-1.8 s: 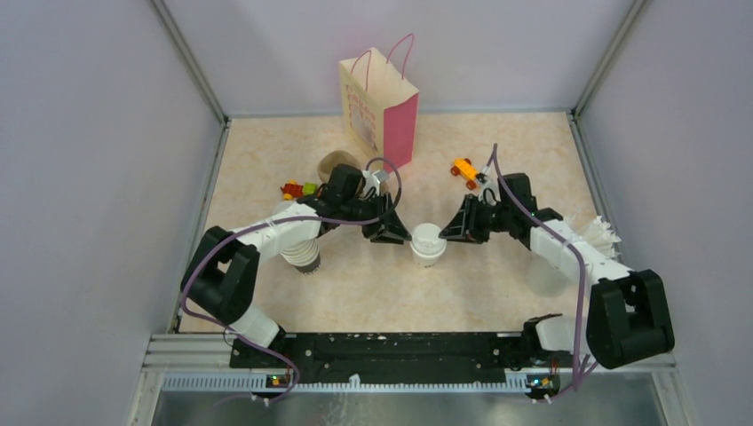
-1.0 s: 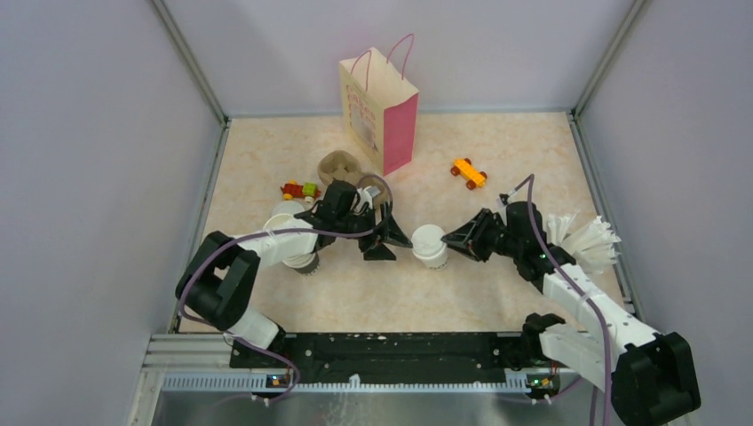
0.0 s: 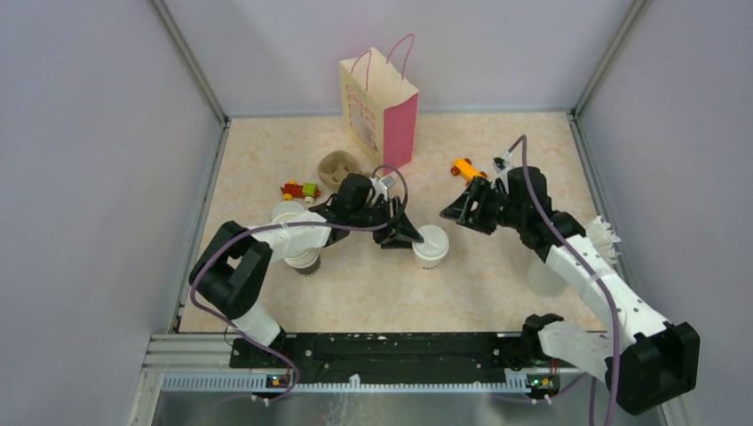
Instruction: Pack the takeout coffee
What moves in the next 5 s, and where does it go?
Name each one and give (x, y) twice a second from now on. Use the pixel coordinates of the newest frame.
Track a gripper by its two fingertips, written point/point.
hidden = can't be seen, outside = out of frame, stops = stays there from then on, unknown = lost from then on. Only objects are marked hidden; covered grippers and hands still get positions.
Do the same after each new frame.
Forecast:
robot's left gripper: (414, 245)/(423, 239) (414, 238)/(423, 236) (410, 240)/(426, 237) (410, 246)/(423, 243) (411, 246)/(423, 243) (411, 246)/(424, 243) (412, 247)/(423, 245) (413, 248)/(424, 245) (411, 246)/(428, 241) (409, 232)/(425, 229) (410, 229)/(424, 228)
robot's right gripper: (443, 213)/(456, 219) (437, 220)/(447, 223) (439, 221)/(448, 224) (439, 223)/(445, 225) (437, 223)/(445, 226) (436, 226)/(442, 228) (437, 230)/(441, 234) (438, 228)/(443, 231) (444, 209)/(454, 214) (447, 226)/(454, 230) (446, 240)/(454, 244)

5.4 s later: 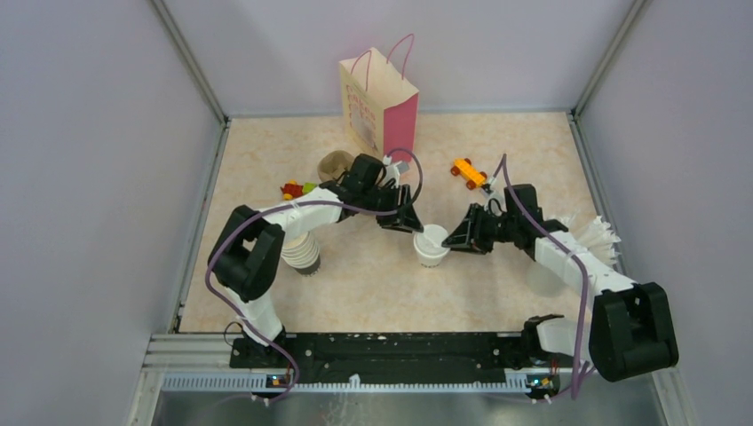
robot's left gripper: (412, 230)/(422, 230) (410, 230)/(420, 229) (409, 230)/(421, 228) (409, 230)/(421, 228) (411, 230)/(422, 229) (412, 231)/(422, 230) (412, 231)/(423, 228) (413, 171)/(435, 166) (349, 136)/(380, 138) (320, 145)/(356, 146) (320, 146)/(356, 147)
robot's right gripper: (444, 245)/(449, 248) (445, 237)/(452, 241) (452, 230)/(458, 234) (453, 238)/(459, 241) (453, 238)/(458, 241) (455, 240)/(459, 243) (455, 236)/(462, 240) (447, 204)/(473, 211) (421, 218)/(454, 215) (416, 231)/(450, 224) (417, 232)/(452, 226)

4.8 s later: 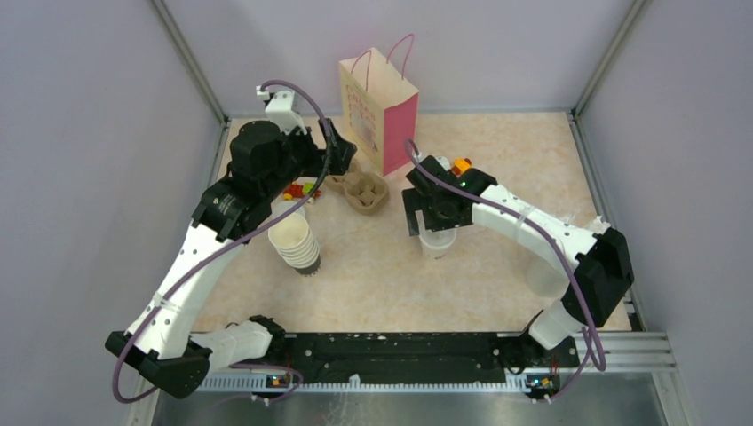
white lidded coffee cup: (438, 238) (439, 239) (438, 240) (436, 239) (435, 239) (434, 239) (467, 227) (516, 206) stops
robot's left gripper: (319, 145)/(355, 145) (322, 149)/(357, 150) (326, 150)/(360, 152) (326, 151)/(361, 153) (326, 151)/(361, 153) (326, 152)/(361, 154) (326, 152)/(361, 154) (324, 159)/(358, 160) (321, 171)/(356, 174) (327, 170)/(363, 169) (356, 131)/(379, 118)
robot's right gripper: (417, 230)/(451, 224) (417, 229)/(452, 224) (418, 228)/(453, 223) (420, 228)/(454, 221) (422, 238)/(454, 231) (421, 235)/(449, 229) (446, 222)/(475, 220) (507, 196)/(536, 204) (504, 186)/(538, 196) (497, 145)/(528, 156) (457, 173)/(485, 178)

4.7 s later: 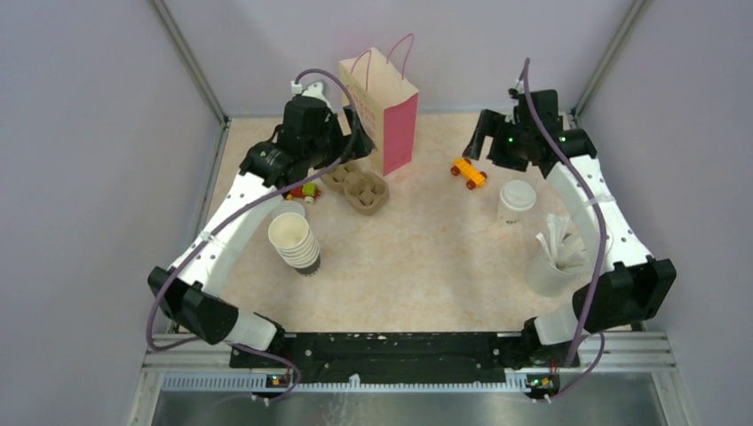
pink and cream paper bag: (379, 111) (379, 111) (381, 111) (392, 109) (424, 130) (444, 187) (438, 201) stops
robot's left gripper: (339, 153)/(372, 143) (358, 117)/(381, 103) (353, 86)/(375, 75) (376, 65)/(376, 65) (422, 85)/(422, 85) (423, 149)/(423, 149) (394, 179)/(420, 174) (334, 146)/(364, 131) (320, 173)/(344, 152) (342, 167)/(353, 154) (347, 175)/(358, 163)
robot's right gripper: (466, 154)/(495, 162) (461, 177)/(490, 180) (462, 172)/(492, 174) (462, 173)/(492, 175) (475, 141)/(509, 145) (486, 144)/(521, 150) (491, 147)/(527, 151) (487, 145)/(526, 151) (489, 168)/(526, 173) (492, 166)/(527, 169) (502, 166)/(539, 168)

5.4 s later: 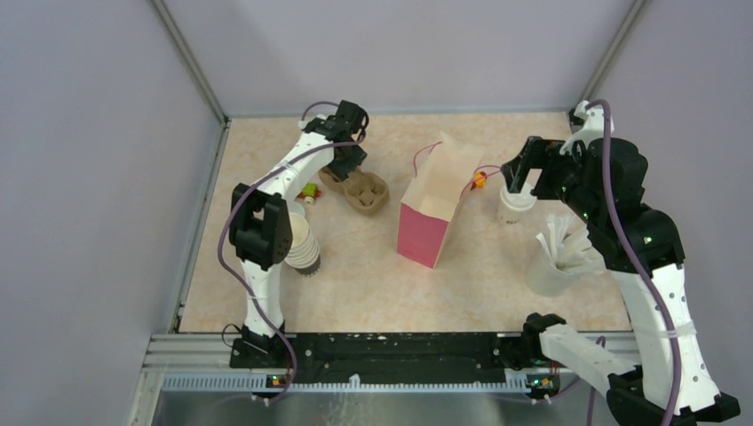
brown pulp cup carrier: (354, 181) (354, 181) (354, 181) (354, 181) (354, 181) (356, 175) (351, 158) (351, 118) (376, 108) (434, 134) (465, 152)
robot's left gripper: (346, 175)/(357, 164) (345, 182)/(355, 171) (346, 180)/(356, 169) (346, 182)/(356, 172) (348, 181)/(354, 174) (350, 175)/(357, 168) (338, 153)/(347, 147) (344, 119)/(354, 115) (369, 103)/(378, 104) (430, 135)/(435, 139) (458, 149)/(464, 152)
robot's right gripper: (504, 165)/(541, 167) (505, 165)/(542, 166) (505, 165)/(542, 166) (505, 165)/(542, 166) (507, 166)/(544, 166) (508, 165)/(545, 165) (500, 161)/(535, 162) (483, 162)/(512, 171) (481, 170)/(497, 180) (484, 171)/(486, 172) (484, 174)/(484, 174)

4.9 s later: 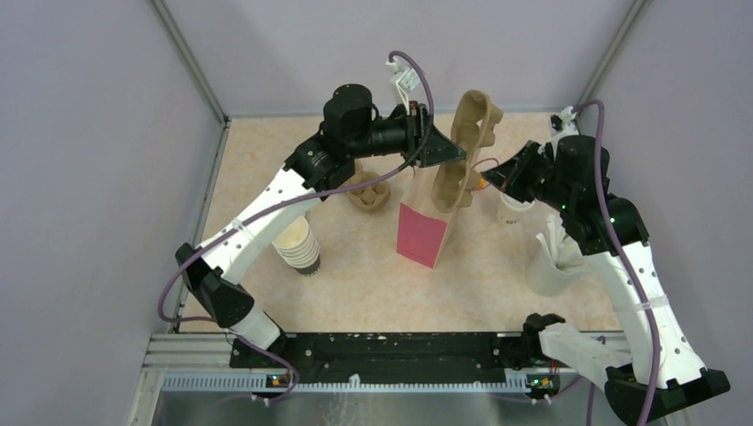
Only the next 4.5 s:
brown pulp cup carrier: (466, 152) (457, 151) (447, 156) (441, 163) (440, 169) (434, 172) (430, 174) stops
robot's left gripper: (458, 149)/(464, 152) (454, 147)/(462, 150) (443, 151)/(452, 155) (436, 161)/(445, 164) (435, 166)/(445, 169) (432, 167)/(442, 170) (426, 172)/(436, 175) (426, 179)/(437, 182) (424, 177)/(434, 180) (425, 171)/(436, 174)

